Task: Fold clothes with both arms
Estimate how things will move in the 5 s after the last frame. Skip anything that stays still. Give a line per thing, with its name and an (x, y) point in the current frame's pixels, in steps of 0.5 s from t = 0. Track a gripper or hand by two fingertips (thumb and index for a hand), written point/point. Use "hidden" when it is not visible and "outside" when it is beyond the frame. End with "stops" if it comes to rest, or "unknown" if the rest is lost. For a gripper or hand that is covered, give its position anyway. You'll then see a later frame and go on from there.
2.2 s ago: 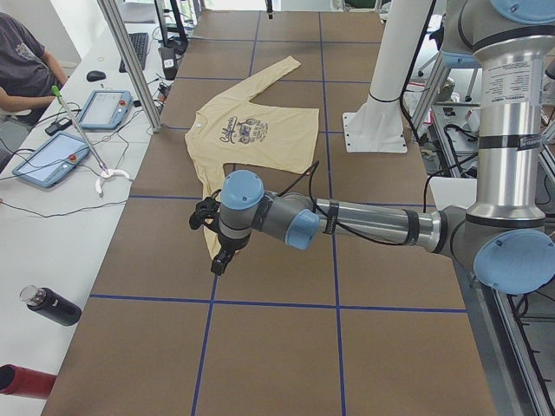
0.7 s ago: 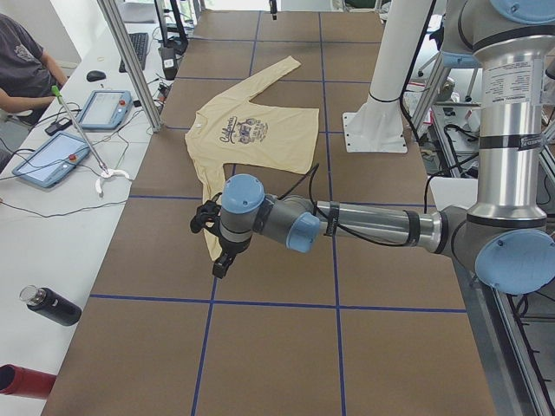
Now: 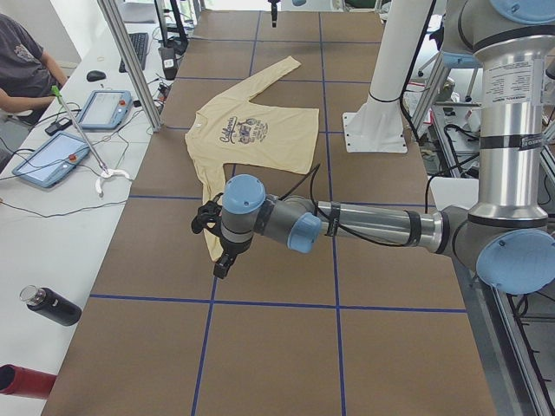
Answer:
robot's right gripper: (275, 27)/(274, 21) (279, 44)/(280, 39) (285, 55)/(288, 49) (289, 57)/(292, 51) (290, 59)/(292, 53) (290, 59)/(292, 55) (292, 58)/(292, 58) (286, 51)/(286, 51) (261, 54)/(261, 53) (233, 82)/(233, 82) (216, 108)/(216, 108)

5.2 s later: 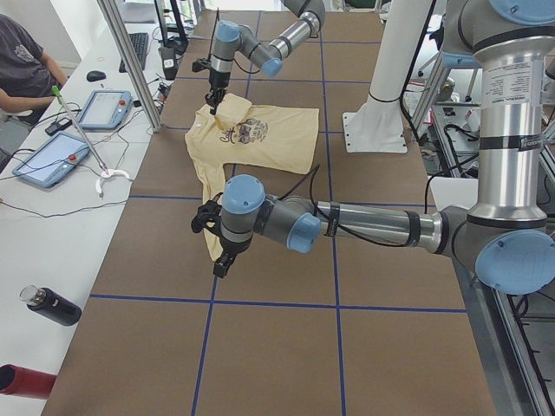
robot's left gripper: (223, 272)/(239, 247) (223, 272)/(240, 246) (217, 264)/(234, 240) (203, 256)/(217, 233) (197, 254)/(208, 237) (216, 255)/(223, 242) (211, 260)/(216, 248) (205, 266)/(210, 253) (206, 267)/(211, 254) (211, 265)/(215, 254) (214, 264)/(218, 253)
robot's right gripper: (213, 114)/(213, 114) (204, 125)/(205, 125) (197, 126)/(207, 122) (216, 106)/(227, 100) (238, 82)/(245, 76) (243, 74)/(249, 69) stops

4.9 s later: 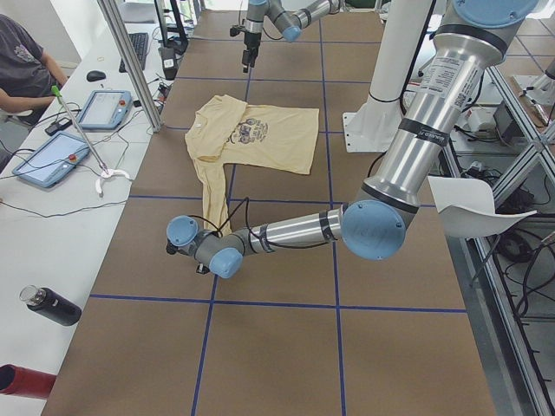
robot's left gripper: (214, 264)/(217, 253) (215, 263)/(219, 253) (217, 256)/(217, 255) (217, 218)/(217, 218) (223, 148)/(223, 148) (225, 99)/(225, 99) (224, 83)/(224, 83) (228, 82)/(228, 81) (235, 84)/(231, 70) (244, 119)/(242, 100) (240, 137)/(241, 117)
robot's right gripper: (246, 73)/(252, 68) (246, 72)/(252, 67) (247, 72)/(253, 66) (250, 68)/(255, 63) (252, 55)/(256, 50) (253, 50)/(256, 43) (254, 51)/(256, 44) (251, 53)/(254, 47) (254, 65)/(260, 61) (280, 91)/(288, 88) (305, 107)/(314, 103)

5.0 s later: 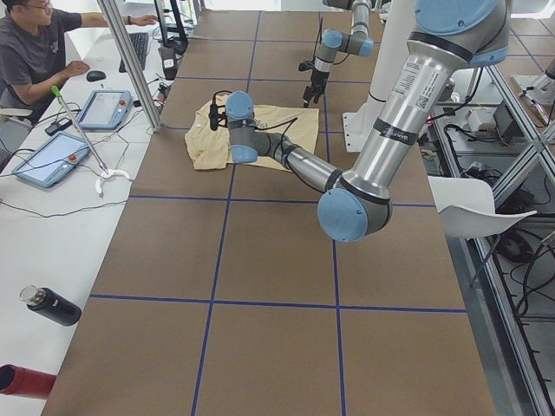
yellow long-sleeved shirt: (249, 135) (249, 135) (249, 135) (249, 135) (249, 135) (249, 135) (250, 134) (250, 133) (253, 131) (257, 130) (259, 129)
hand on the left: (83, 63)/(89, 68) (84, 63)/(90, 67) (84, 63)/(90, 67) (74, 63)/(80, 67) (59, 63)/(66, 67) (50, 67)/(57, 71) (51, 77)/(57, 81) (51, 87)/(57, 91) (51, 92)/(56, 96) stops
hand on the right: (150, 23)/(159, 19) (144, 17)/(152, 13) (139, 10)/(146, 7) (107, 23)/(114, 20) (64, 45)/(71, 42) (34, 52)/(42, 50) (23, 39)/(31, 37) (13, 25)/(20, 25) (6, 17)/(12, 17) outside outside
robot's left gripper: (240, 137)/(241, 118) (240, 139)/(240, 119) (240, 139)/(240, 119) (240, 141)/(241, 121) (240, 141)/(241, 121) (241, 141)/(241, 121) (241, 141)/(241, 121) (241, 141)/(240, 121) (256, 143)/(253, 123) (294, 143)/(288, 123) (312, 153)/(304, 136)
robot's right gripper: (306, 108)/(315, 104) (308, 110)/(318, 106) (309, 111)/(319, 107) (311, 112)/(320, 107) (312, 113)/(320, 108) (314, 112)/(318, 110) (317, 110)/(317, 110) (318, 106)/(318, 106) (324, 99)/(324, 99) (326, 94)/(326, 94) (326, 93)/(326, 93)

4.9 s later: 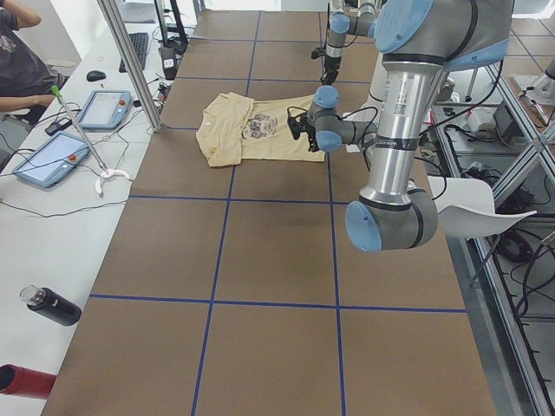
yellow long-sleeved shirt: (259, 129) (259, 129) (259, 129) (259, 129) (259, 129) (259, 129) (264, 127) (270, 125) (272, 124) (259, 126) (248, 127)
hand on the left: (51, 94)/(56, 98) (51, 94)/(56, 98) (51, 94)/(56, 98) (51, 94)/(56, 98) (51, 94)/(56, 98) (51, 94)/(56, 98) (47, 88)/(55, 92) (42, 79)/(54, 85) stops
hand on the right: outside outside outside outside outside (1, 9)/(5, 4) (18, 32)/(24, 30) (38, 60)/(46, 62) (46, 72)/(55, 75) (43, 70)/(51, 73) (41, 69)/(49, 72)
robot's left gripper: (310, 150)/(302, 132) (319, 158)/(312, 144) (324, 160)/(316, 147) (327, 162)/(320, 151) (326, 163)/(320, 153) (324, 162)/(321, 156) (323, 154)/(323, 154) (333, 141)/(333, 141) (338, 130)/(338, 130) (297, 124)/(297, 124) (251, 137)/(251, 137)
robot's right gripper: (326, 93)/(326, 93) (326, 92)/(326, 92) (327, 92)/(327, 92) (327, 92)/(327, 92) (327, 92)/(327, 92) (327, 92)/(327, 92) (327, 91)/(327, 91) (332, 86)/(332, 86) (332, 80)/(332, 80) (295, 76)/(295, 76) (258, 77)/(258, 77)

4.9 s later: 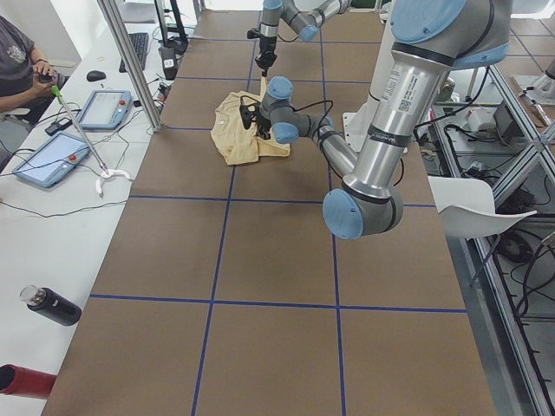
hand on the left: (39, 76)/(53, 82) (42, 78)/(54, 84) (45, 79)/(56, 86) (46, 81)/(56, 87) (47, 82)/(56, 88) (47, 82)/(56, 88) (47, 82)/(56, 88) (48, 83)/(57, 89) (49, 85)/(57, 90) (56, 82)/(62, 87) (70, 71)/(75, 76)
hand on the right: (41, 69)/(49, 72) (43, 70)/(51, 73) (45, 71)/(53, 75) (46, 74)/(54, 78) (47, 75)/(55, 79) (47, 75)/(55, 79) (47, 75)/(55, 79) (51, 68)/(59, 70) (56, 56)/(65, 57) (76, 44)/(84, 43) (118, 31)/(126, 29)
robot's left gripper: (259, 134)/(259, 134) (236, 138)/(236, 138) (222, 144)/(222, 144) (215, 149)/(215, 149) (213, 150)/(213, 149) (212, 152)/(211, 146) (205, 144)/(204, 137) (205, 143)/(203, 135) (204, 146)/(203, 138) stops
robot's right gripper: (266, 77)/(266, 77) (244, 77)/(244, 77) (230, 85)/(230, 85) (226, 88)/(226, 88) (223, 89)/(223, 89) (219, 91)/(224, 88) (238, 86)/(245, 83) (260, 89)/(269, 85) (268, 97)/(276, 93) (270, 98)/(276, 96) (273, 97)/(273, 97)

